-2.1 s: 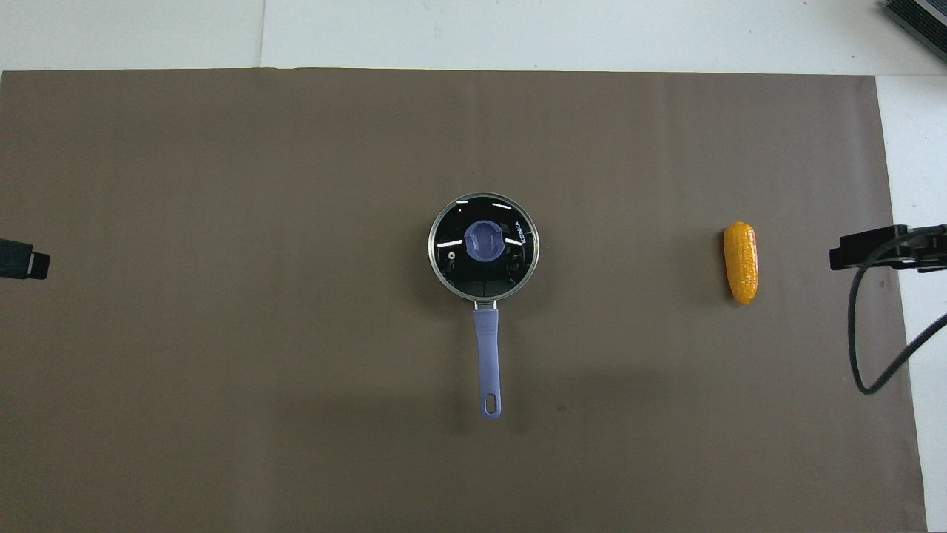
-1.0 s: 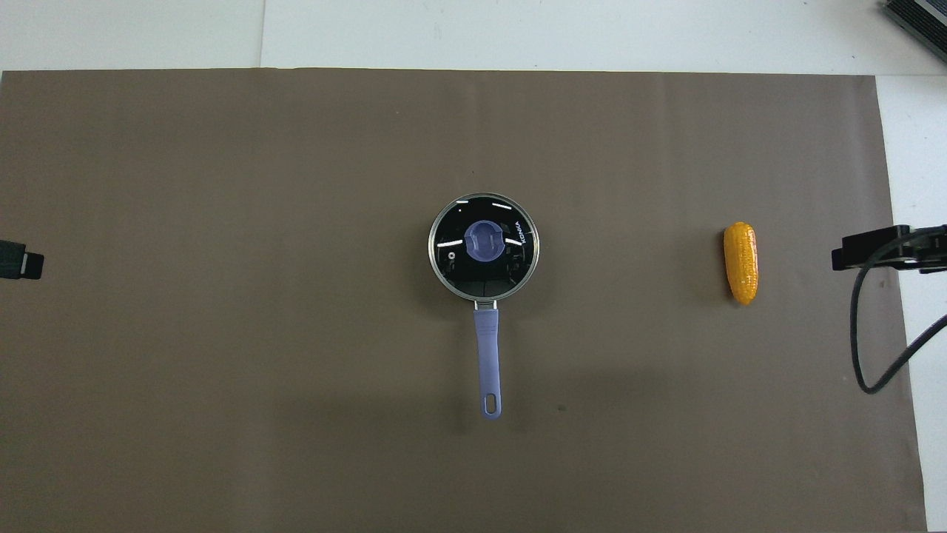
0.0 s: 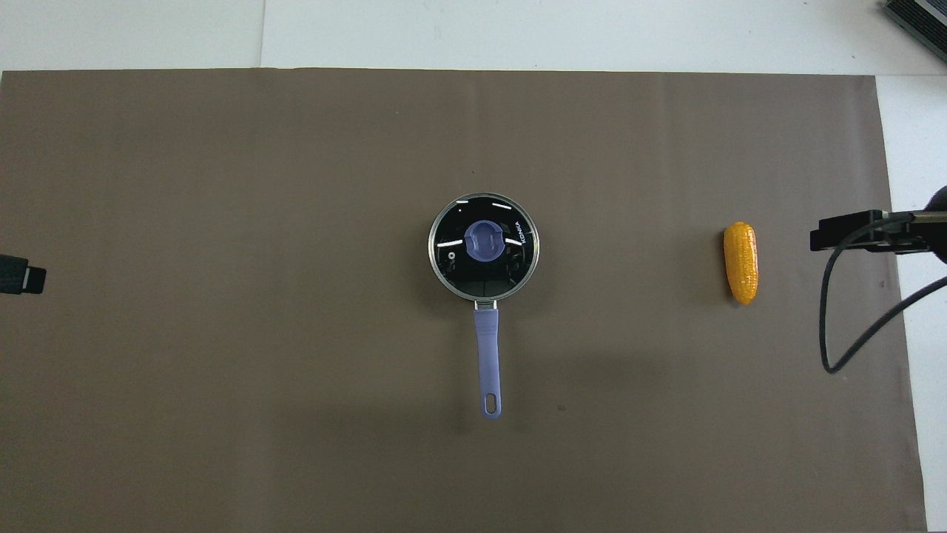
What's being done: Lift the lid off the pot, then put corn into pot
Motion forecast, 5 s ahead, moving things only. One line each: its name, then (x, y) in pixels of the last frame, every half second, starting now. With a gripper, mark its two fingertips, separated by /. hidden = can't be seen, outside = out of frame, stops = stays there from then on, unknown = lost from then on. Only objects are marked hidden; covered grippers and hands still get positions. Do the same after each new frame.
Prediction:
glass lid with blue knob: (484, 247) (484, 247) (484, 247) (484, 247) (484, 247) hidden hidden hidden hidden (472, 240) (405, 237)
yellow corn cob: (740, 262) (740, 262) (740, 262) (740, 262) (740, 262) (741, 259) (742, 256) (759, 252) (752, 254) (744, 256) (735, 256)
robot's left gripper: (31, 284)/outside (44, 278)/outside (203, 240)/(113, 227) (368, 241)/(289, 229) (487, 237)/(419, 235) (509, 231)/(450, 233) (519, 236)/(462, 239) (515, 237)/(463, 241) (501, 239)/(465, 242) (491, 234)/(451, 238) (406, 219)/(365, 224)
robot's right gripper: (896, 243)/(816, 240) (816, 210)/(751, 203) (779, 206)/(724, 197) (760, 240)/(709, 232) (748, 234)/(702, 227) (735, 239)/(712, 236) (748, 211)/(723, 209) (761, 211)/(734, 210) (744, 214)/(717, 212) stops

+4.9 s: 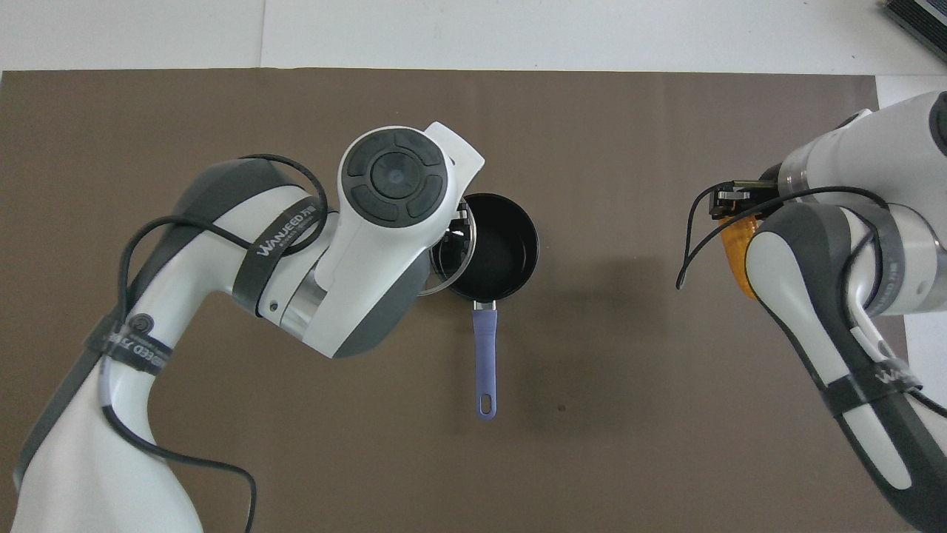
glass lid with blue knob: (420, 238) (311, 225) (230, 235) (192, 233) (194, 235) (198, 238) stops
yellow corn cob: (743, 256) (688, 255) (605, 256) (542, 256) (491, 250) (482, 250) stops
robot's left gripper: (421, 223)/(380, 228) (318, 216)/(276, 218) (236, 230)/(195, 224) (198, 230)/(161, 221) (199, 232)/(166, 223) (203, 235)/(170, 226) (207, 239)/(166, 228) (197, 227)/(143, 213) (143, 185)/(75, 172) (97, 179)/(13, 163) (41, 238)/outside
robot's right gripper: (740, 214)/(713, 212) (689, 219)/(662, 214) (613, 215)/(586, 210) (548, 216)/(522, 211) (498, 199)/(472, 194) (490, 203)/(465, 198) (491, 217)/(465, 213) (506, 218)/(451, 210) (553, 191)/(493, 183) (699, 175)/(629, 168) (839, 181)/(760, 175)

